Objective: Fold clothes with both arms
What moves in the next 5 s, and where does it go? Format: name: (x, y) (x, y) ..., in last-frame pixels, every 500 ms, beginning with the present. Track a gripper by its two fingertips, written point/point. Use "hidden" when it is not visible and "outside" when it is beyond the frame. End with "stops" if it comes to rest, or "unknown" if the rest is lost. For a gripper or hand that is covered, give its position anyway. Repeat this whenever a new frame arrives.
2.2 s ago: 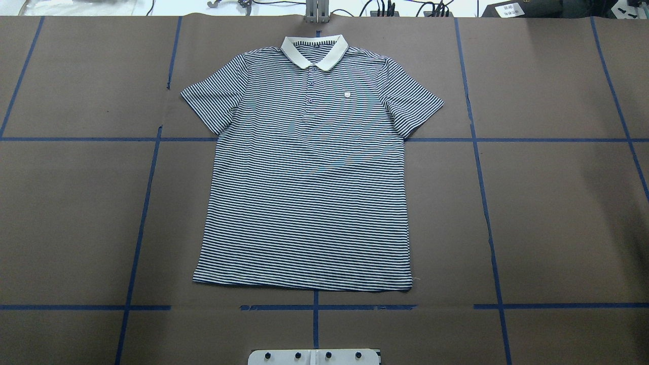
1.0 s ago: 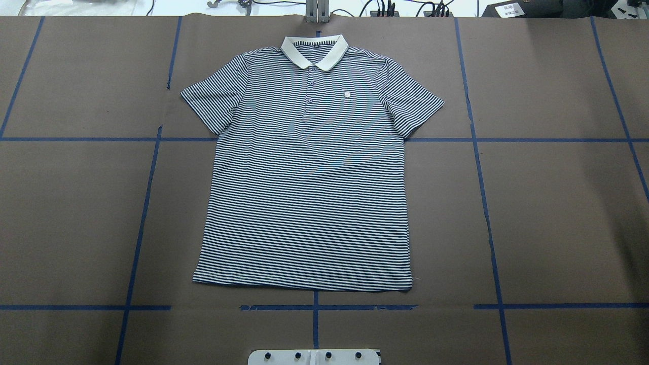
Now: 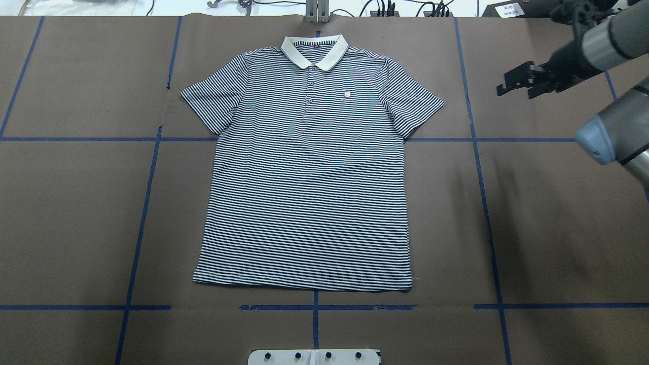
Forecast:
robot's right gripper: (493, 93)/(523, 96) (426, 91)/(452, 98) (428, 89)/(450, 94) (428, 95)/(447, 99) (434, 102)/(450, 105) (441, 104)/(441, 104) (431, 96)/(431, 96) (429, 96)/(439, 98) (429, 97)/(450, 101) (435, 99)/(444, 101) (430, 95)/(431, 95)

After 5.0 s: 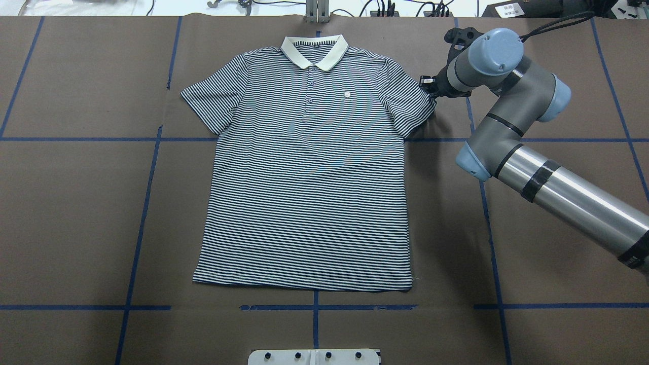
robot's left gripper: outside outside outside outside outside (40, 71)/(76, 71) (125, 72)/(159, 71) (162, 81)/(189, 82) (173, 92)/(194, 93) (179, 98)/(195, 99) (195, 91)/(195, 91)
robot's right gripper: (430, 95)/(431, 95) (390, 84)/(390, 84) (369, 83)/(369, 83) (360, 82)/(369, 84) (350, 62)/(382, 70) (408, 45)/(443, 49) (487, 48)/(518, 50) (515, 59)/(544, 61) stops

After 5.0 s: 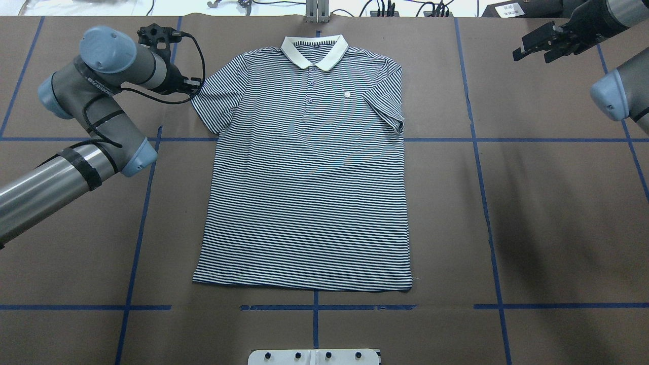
robot's left gripper: (195, 91)/(195, 91) (225, 83)/(225, 83) (254, 94)/(254, 94) (256, 84)/(257, 84) (251, 91)/(273, 87) (232, 112)/(259, 109) (228, 115)/(254, 111) (226, 116)/(252, 113) (225, 118)/(251, 115) stops
robot's right gripper: (514, 58)/(543, 60) (513, 62)/(542, 63) (512, 67)/(541, 68) (509, 70)/(538, 71) (468, 83)/(500, 85) (389, 164)/(424, 175) (380, 247)/(414, 265) (386, 272)/(415, 289) (385, 273)/(412, 288) (390, 272)/(410, 284) (391, 272)/(413, 285)

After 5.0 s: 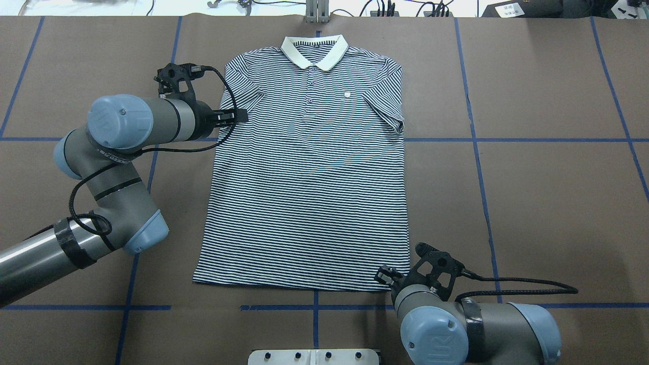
robot's left gripper: (220, 121)/(247, 117) (220, 120)/(247, 116) (218, 145)/(243, 138) (203, 230)/(231, 221) (194, 282)/(223, 272) (192, 283)/(219, 274) (196, 279)/(211, 274) (203, 277)/(204, 277) (208, 279)/(209, 278) (213, 310)/(214, 309) (226, 242)/(227, 242)
robot's right gripper: (391, 272)/(413, 285) (398, 277)/(406, 281) (399, 277)/(399, 277) (400, 276)/(400, 276) (403, 276)/(403, 276) (403, 277)/(403, 277) (403, 277)/(403, 277) (402, 280)/(403, 280) (411, 288)/(412, 288) (442, 311)/(442, 311) (416, 245)/(416, 245)

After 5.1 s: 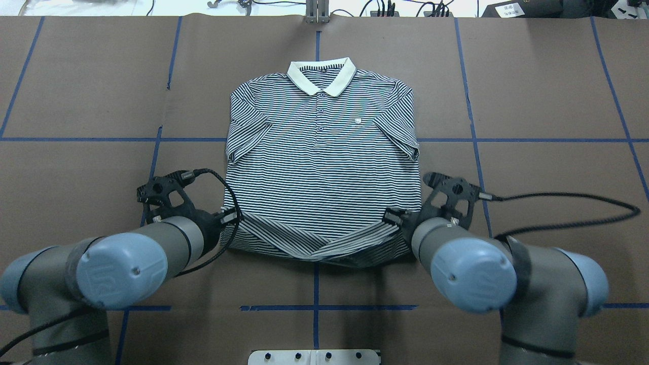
striped polo shirt: (322, 167) (322, 152) (321, 136) (320, 131) (320, 131) (320, 131) (320, 131) (320, 131) (320, 131) (320, 131) (337, 150)
robot's left gripper: (229, 216)/(230, 216) (226, 125)/(227, 124) (218, 92)/(219, 91) (222, 92)/(223, 91) (224, 88)/(229, 86) (228, 75)/(238, 71) (225, 74)/(235, 69) (222, 74)/(231, 69) (220, 74)/(230, 69) (216, 76)/(225, 72) (214, 78)/(224, 73)
robot's right gripper: (407, 216)/(408, 216) (416, 123)/(416, 123) (414, 87)/(414, 87) (412, 87)/(412, 87) (403, 83)/(409, 85) (387, 85)/(405, 91) (398, 139)/(422, 149) (399, 161)/(422, 172) (410, 169)/(423, 175) (413, 175)/(413, 175) (433, 197)/(433, 197)

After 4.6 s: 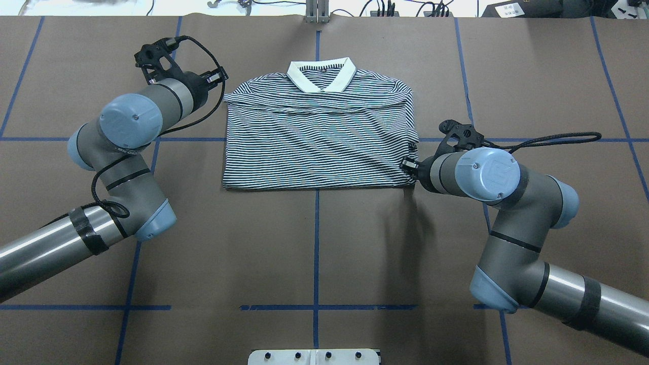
striped polo shirt: (320, 131) (340, 153) (361, 196) (376, 235) (376, 235) (376, 235) (374, 235) (351, 222) (302, 189) (285, 160) (285, 160)
robot's left gripper: (215, 77)/(225, 72) (214, 78)/(224, 73) (217, 78)/(227, 73) (235, 110)/(245, 103) (248, 206)/(265, 195) (254, 224)/(274, 213) (258, 218)/(264, 216) (234, 176)/(235, 176) (232, 85)/(233, 84) (229, 51)/(239, 47) (196, 73)/(211, 65)
robot's right gripper: (413, 175)/(413, 175) (437, 203)/(437, 203) (444, 304)/(444, 304) (429, 326)/(455, 338) (432, 214)/(468, 236) (433, 197)/(469, 217) (434, 197)/(469, 217) (434, 197)/(469, 217) (434, 195)/(469, 215) (417, 189)/(452, 210) (335, 176)/(372, 189)

